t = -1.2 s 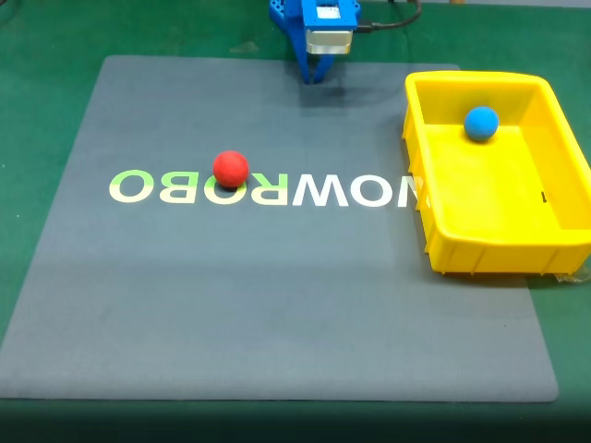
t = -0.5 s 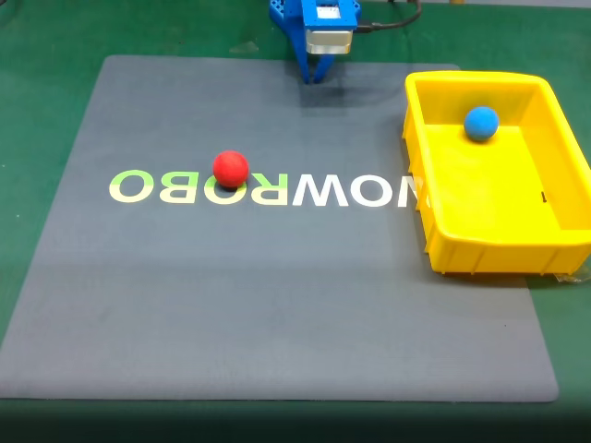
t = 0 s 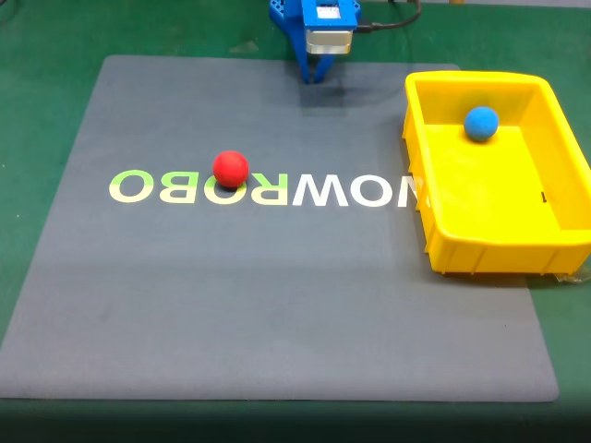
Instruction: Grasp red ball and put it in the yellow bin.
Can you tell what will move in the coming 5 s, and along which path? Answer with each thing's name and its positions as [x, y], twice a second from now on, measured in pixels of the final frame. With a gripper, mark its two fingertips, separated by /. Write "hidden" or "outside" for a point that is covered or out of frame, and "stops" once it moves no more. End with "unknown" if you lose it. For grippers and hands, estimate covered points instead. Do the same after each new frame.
red ball: [231, 169] [231, 169] [231, 169] [231, 169] [231, 169] [228, 169] [220, 168] [219, 167] [385, 83] [510, 60] [531, 94]
blue gripper: [307, 82]/[316, 81] [307, 82]/[319, 81] [271, 64]/[316, 70] [230, 87]/[289, 98] [199, 131]/[259, 144] [195, 157]/[250, 167] [201, 170]/[242, 178] [203, 167]/[237, 175] [367, 92]/[405, 85] [491, 70]/[536, 54] [460, 71]/[501, 59]

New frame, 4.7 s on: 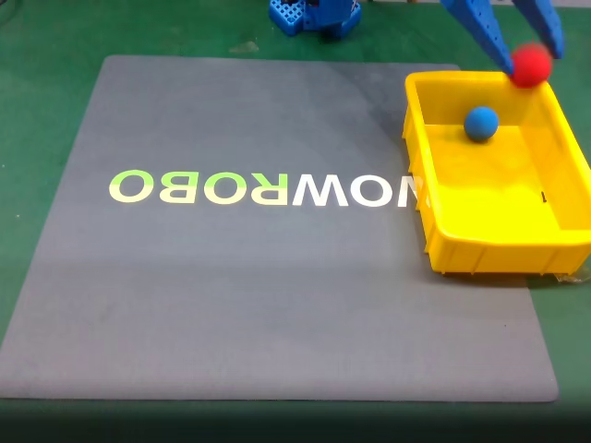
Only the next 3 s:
red ball: [530, 66] [532, 113] [533, 161] [535, 182] stops
blue gripper: [511, 73]/[559, 57] [426, 69]/[462, 60] [341, 65]/[366, 63] [309, 76]/[322, 75] [310, 87]/[319, 85] [308, 82]/[318, 81] [308, 82]/[318, 81]

